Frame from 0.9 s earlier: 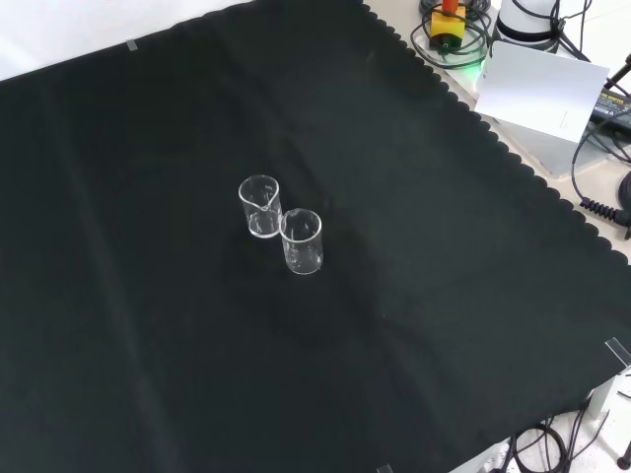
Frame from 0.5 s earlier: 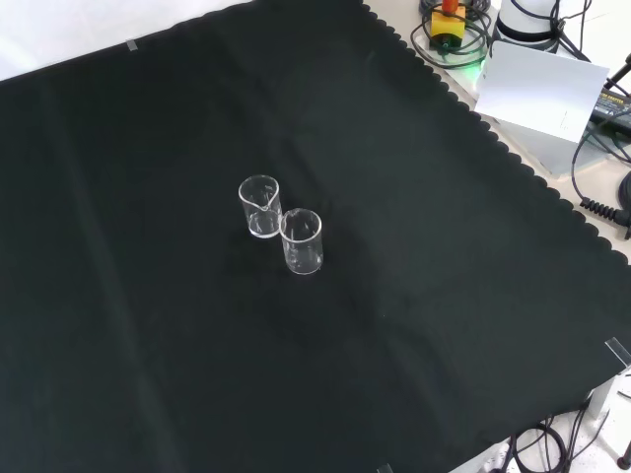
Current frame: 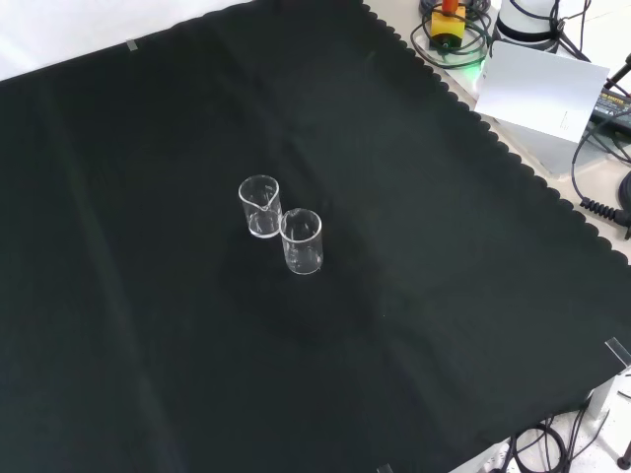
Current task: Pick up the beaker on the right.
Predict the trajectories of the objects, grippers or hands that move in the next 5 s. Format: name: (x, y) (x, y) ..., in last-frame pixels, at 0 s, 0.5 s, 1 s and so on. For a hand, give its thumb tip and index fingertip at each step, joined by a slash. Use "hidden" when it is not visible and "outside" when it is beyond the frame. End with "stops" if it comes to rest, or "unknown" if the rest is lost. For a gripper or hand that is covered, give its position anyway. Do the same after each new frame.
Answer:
white robot hand: outside outside (311, 30)/(243, 16) (306, 64)/(240, 57) (297, 99)/(229, 96) (290, 128)/(220, 128) (287, 150)/(217, 153) (285, 160)/(215, 164) (285, 168)/(215, 174) (284, 176)/(215, 183) (283, 180)/(217, 189)

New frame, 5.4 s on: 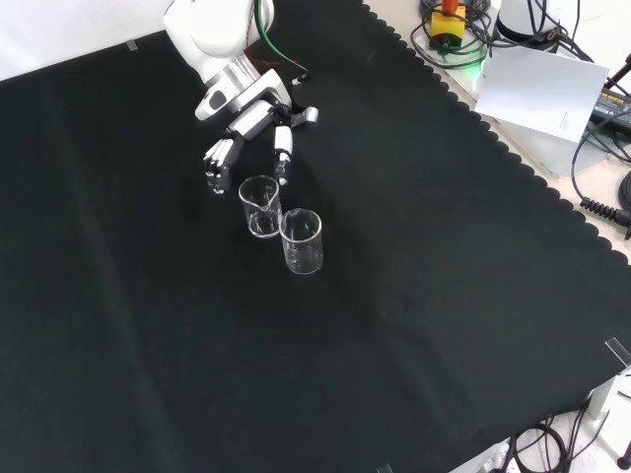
clear glass beaker: (261, 206) (261, 206) (261, 206) (261, 206) (261, 206) (261, 206) (261, 206) (259, 207) (258, 210) (257, 205) (248, 185)
white robot hand: (283, 182)/(219, 192) (287, 190)/(219, 201) (287, 192)/(218, 203) (289, 195)/(220, 206) (290, 199)/(221, 209) (290, 202)/(221, 211) (291, 204)/(220, 213) (289, 207)/(218, 216) (288, 210)/(225, 220) (286, 207)/(236, 217) (277, 188)/(226, 196)

